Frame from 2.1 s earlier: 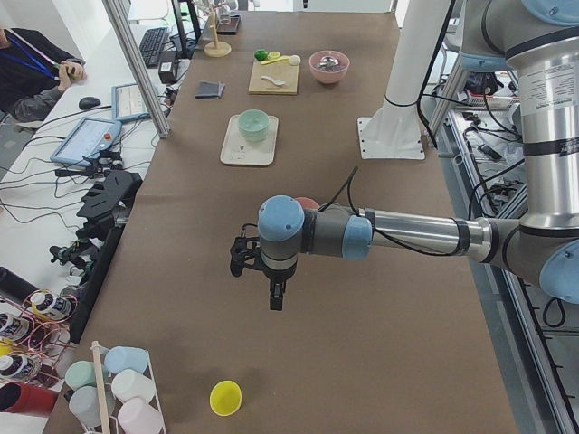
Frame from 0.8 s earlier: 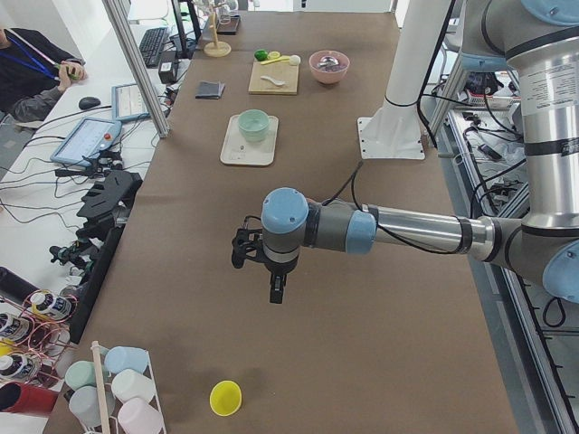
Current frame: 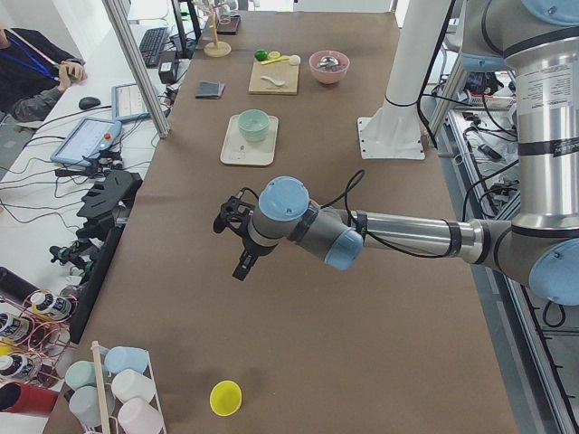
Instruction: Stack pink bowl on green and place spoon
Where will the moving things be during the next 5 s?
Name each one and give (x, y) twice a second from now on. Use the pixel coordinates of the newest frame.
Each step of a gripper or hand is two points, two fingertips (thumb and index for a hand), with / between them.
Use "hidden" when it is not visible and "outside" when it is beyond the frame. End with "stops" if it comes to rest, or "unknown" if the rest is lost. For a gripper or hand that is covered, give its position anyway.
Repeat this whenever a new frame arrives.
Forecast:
small pink bowl: hidden hidden hidden (302, 214) (295, 203) (283, 185) (270, 166) (256, 131) (248, 118) stops
robot's left gripper: (240, 272)/(256, 244) (255, 249)/(269, 223) (272, 241)/(282, 218) (285, 236)/(293, 215) (289, 227)/(292, 221) (288, 215)/(288, 214) (266, 180)/(267, 179) (252, 144)/(252, 143) (244, 126)/(244, 126) (248, 125)/(248, 125) (251, 128)/(252, 127)
robot's right gripper: (296, 7)/(293, 0) (294, 16)/(292, 9) (291, 40)/(292, 31) (291, 46)/(292, 37) (291, 46)/(292, 37) stops

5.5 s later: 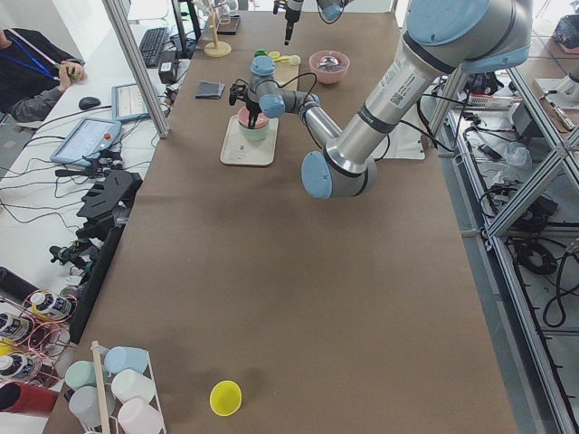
white spoon: hidden hidden (274, 80) (274, 80) (274, 80) (274, 80) (274, 80) (275, 80) (274, 80) (267, 80) (259, 86)
robot's left gripper: (251, 129)/(251, 128) (249, 130)/(249, 129) (247, 133)/(249, 127) (246, 131)/(251, 114) (239, 145)/(246, 127) (216, 202)/(232, 181) (204, 252)/(225, 229) (204, 256)/(225, 233) (204, 256)/(225, 233) (202, 258)/(223, 235) (189, 294)/(213, 267)
robot's right gripper: (287, 49)/(288, 39) (287, 49)/(288, 39) (287, 49)/(288, 39) (285, 50)/(286, 41) (277, 61)/(279, 53) (267, 79)/(271, 70) (263, 84)/(268, 76) (264, 84)/(267, 81) (264, 84)/(266, 82) (257, 84)/(259, 82) (249, 84)/(251, 83)

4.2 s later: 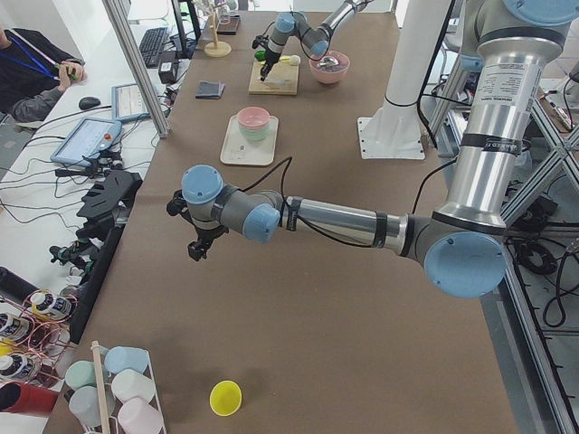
white spoon: (273, 80) (262, 82) (257, 90) (251, 99) (247, 106) (248, 110) (248, 113) stops
white stick with green handle: (42, 54) (42, 54) (42, 55) (43, 55) (47, 54) (57, 50) (67, 46) (78, 46) (94, 57) stops
hand on the left: (61, 67)/(69, 66) (61, 67)/(69, 66) (61, 67)/(69, 66) (61, 67)/(69, 67) (62, 67)/(69, 67) (63, 67)/(71, 69) (65, 66)/(74, 70) (69, 66)/(78, 72) (80, 68)/(88, 74) (82, 69)/(91, 74) (67, 85)/(74, 90)
hand on the right: (70, 69)/(74, 77) (70, 69)/(74, 77) (70, 69)/(74, 77) (70, 69)/(74, 77) (70, 69)/(75, 77) (71, 68)/(76, 76) (72, 68)/(77, 75) (69, 69)/(73, 76) (54, 71)/(55, 78) (47, 70)/(48, 78) (56, 68)/(58, 75)
robot's left gripper: (204, 256)/(225, 233) (196, 272)/(218, 248) (191, 309)/(215, 280) (205, 319)/(226, 288) (207, 320)/(229, 289) (208, 320)/(229, 289) (208, 321)/(230, 290) (217, 328)/(237, 296) (237, 333)/(248, 298) (241, 308)/(244, 275) (242, 302)/(246, 269)
robot's right gripper: (263, 84)/(264, 82) (253, 84)/(254, 83) (246, 84)/(248, 83) (237, 92)/(240, 91) (237, 109)/(239, 108) (242, 115)/(244, 114) (237, 114)/(245, 110) (226, 101)/(239, 94) (229, 76)/(238, 67) (239, 50)/(243, 41) (259, 25)/(261, 18)

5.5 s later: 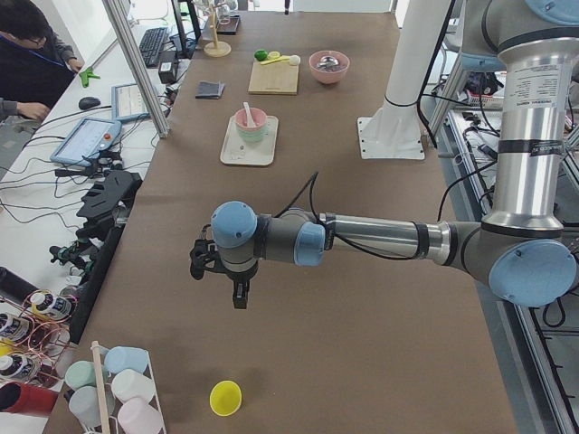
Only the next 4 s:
hand on the left: (42, 108)/(50, 112) (40, 114)/(46, 118) (38, 120)/(43, 124) (45, 110)/(50, 114) (65, 81)/(70, 88) (84, 73)/(92, 78) (91, 72)/(101, 76) stops
hand on the right: (71, 66)/(76, 71) (72, 66)/(76, 71) (73, 65)/(77, 71) (73, 62)/(76, 68) (72, 57)/(75, 63) (59, 42)/(58, 45) (50, 33)/(48, 32) (47, 29)/(45, 22) (47, 29)/(44, 22)
robot's left gripper: (243, 301)/(246, 268) (246, 302)/(249, 270) (248, 304)/(251, 271) (252, 307)/(254, 274) (256, 311)/(258, 278) stops
robot's right gripper: (288, 19)/(289, 12) (301, 20)/(302, 12) stops

